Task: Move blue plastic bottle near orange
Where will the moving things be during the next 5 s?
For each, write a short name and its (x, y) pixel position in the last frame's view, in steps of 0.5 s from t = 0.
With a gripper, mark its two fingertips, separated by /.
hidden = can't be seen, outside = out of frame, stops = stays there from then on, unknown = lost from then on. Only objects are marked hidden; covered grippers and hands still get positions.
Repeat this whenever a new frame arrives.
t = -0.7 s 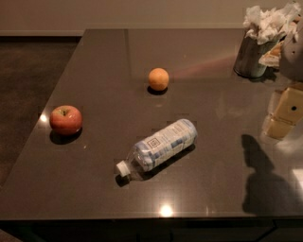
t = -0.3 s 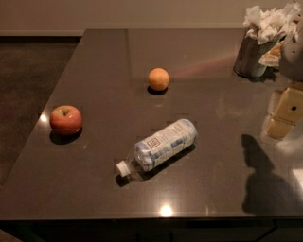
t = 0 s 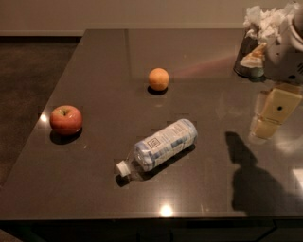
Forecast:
blue plastic bottle: (160, 147) (160, 147) (160, 147) (160, 147) (160, 147) (160, 147) (162, 135) (166, 117) (167, 105) (167, 99) (166, 99)
robot gripper: (257, 141)/(241, 64) (228, 149)/(200, 75) (212, 160)/(176, 90) (201, 169)/(162, 102) (196, 171)/(156, 108) (185, 157)/(163, 120) (185, 141)/(171, 114) (189, 123)/(179, 98) (189, 112)/(183, 90) (187, 107)/(183, 86) (186, 108)/(182, 88)

